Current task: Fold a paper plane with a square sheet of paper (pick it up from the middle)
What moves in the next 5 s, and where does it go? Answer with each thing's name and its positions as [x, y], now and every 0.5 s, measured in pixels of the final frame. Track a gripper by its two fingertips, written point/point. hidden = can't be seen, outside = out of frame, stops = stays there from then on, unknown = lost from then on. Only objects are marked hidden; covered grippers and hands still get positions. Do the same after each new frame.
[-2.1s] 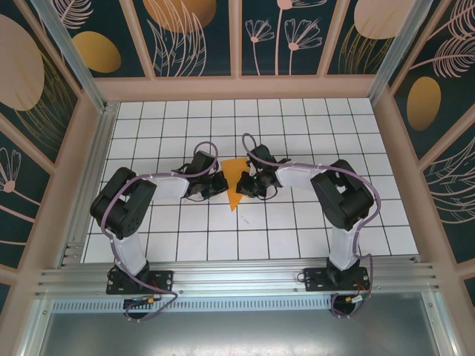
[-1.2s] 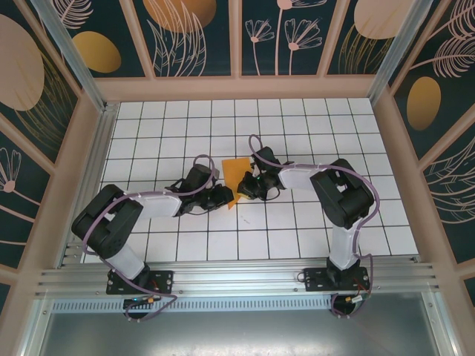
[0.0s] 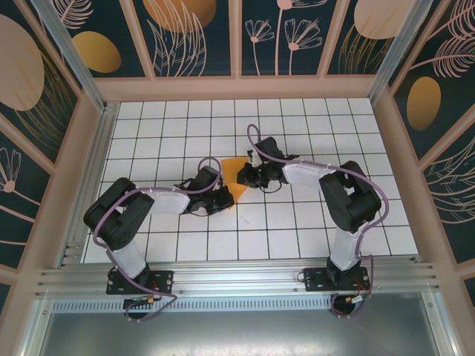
robot's left gripper: [231, 203]/[232, 203] [231, 203]/[232, 203] [232, 203]/[232, 203] [232, 203]/[232, 203] [231, 202]/[231, 202] [228, 204]/[230, 204] [227, 211]/[228, 211] [217, 200]/[221, 199] [226, 187]/[231, 185] [225, 186]/[228, 185] [224, 187]/[225, 187]
robot's right gripper: [237, 182]/[240, 182] [237, 195]/[239, 195] [245, 176]/[247, 177] [247, 172]/[249, 173] [242, 184]/[244, 184] [242, 183]/[244, 184] [242, 183]/[243, 184] [240, 175]/[246, 177] [251, 171]/[260, 176] [250, 174]/[258, 178] [246, 180]/[251, 182]

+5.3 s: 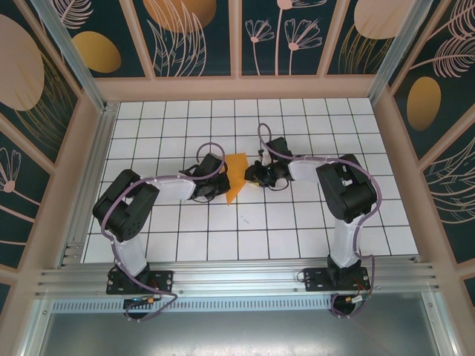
orange folded paper: [234, 174] [233, 174] [236, 176] [245, 180] [248, 181] [248, 180] stops
robot's left gripper: [225, 187]/[226, 187] [225, 187]/[226, 187] [224, 185]/[227, 183] [237, 181]/[241, 180] [236, 187]/[237, 186] [236, 171]/[237, 170] [236, 175]/[236, 175] [236, 174]/[236, 174] [236, 174]/[237, 174] [242, 183]/[244, 182] [246, 184]/[247, 184]
robot's right gripper: [245, 179]/[249, 181] [244, 178]/[247, 179] [247, 179]/[248, 179] [261, 184]/[262, 184] [260, 179]/[260, 179] [260, 179]/[261, 179] [260, 180]/[261, 180] [259, 179]/[259, 179] [253, 178]/[253, 178] [261, 180]/[261, 180] [259, 177]/[261, 178]

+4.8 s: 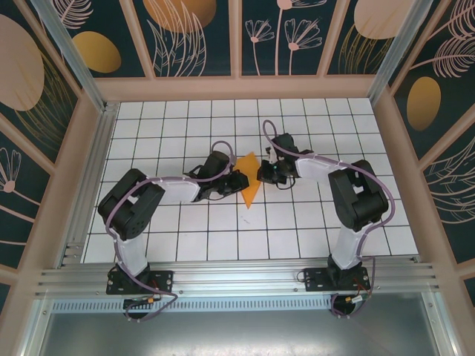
orange folded paper: [247, 177] [247, 176] [247, 176] [249, 176] [253, 177] stops
robot's left gripper: [246, 184]/[248, 183] [243, 186]/[244, 185] [243, 185]/[244, 184] [243, 184]/[245, 184] [231, 176]/[237, 174] [237, 177]/[242, 174] [249, 187]/[250, 186] [252, 185]/[252, 185] [250, 186]/[250, 186] stops
robot's right gripper: [259, 178]/[259, 178] [255, 182]/[260, 184] [253, 185]/[257, 187] [253, 185]/[253, 185] [264, 188]/[265, 188] [265, 185]/[266, 185] [266, 185]/[266, 185] [262, 187]/[263, 187] [257, 187]/[263, 188] [255, 185]/[261, 188] [253, 180]/[260, 185]

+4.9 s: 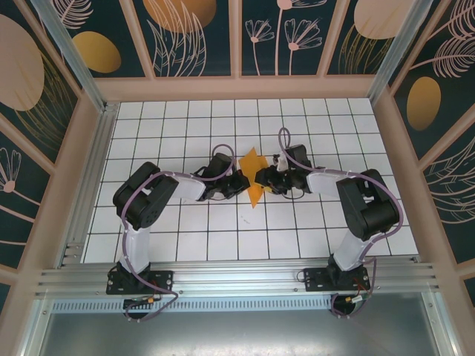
robot's left gripper: [248, 186]/[249, 186] [248, 186]/[248, 185] [247, 186]/[247, 185] [244, 186]/[244, 186] [243, 180]/[247, 177] [247, 175]/[251, 172] [248, 178]/[250, 178] [247, 179]/[247, 179] [246, 175]/[247, 175] [244, 176]/[245, 176] [242, 175]/[242, 175]

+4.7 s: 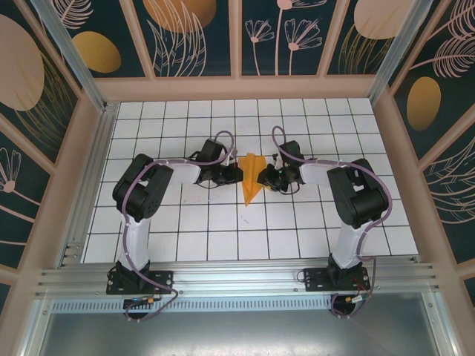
robot's right gripper: [259, 183]/[263, 185] [259, 183]/[263, 185] [258, 181]/[263, 183] [252, 176]/[256, 178] [247, 183]/[253, 185] stops

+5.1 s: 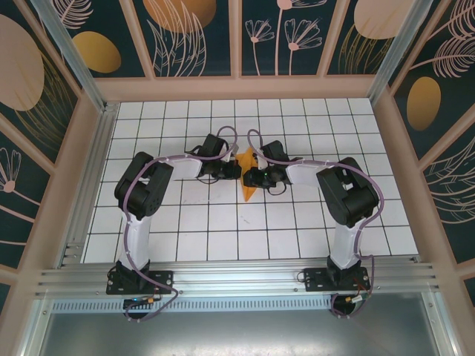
robot's right gripper: [245, 183]/[252, 184] [247, 182]/[254, 183] [245, 180]/[249, 182] [244, 187]/[247, 187] [245, 188]/[248, 189] [243, 187]/[247, 188] [239, 190]/[243, 190] [241, 192]/[245, 193] [243, 199]/[247, 200] [248, 183]/[251, 184] [244, 187]/[247, 188]

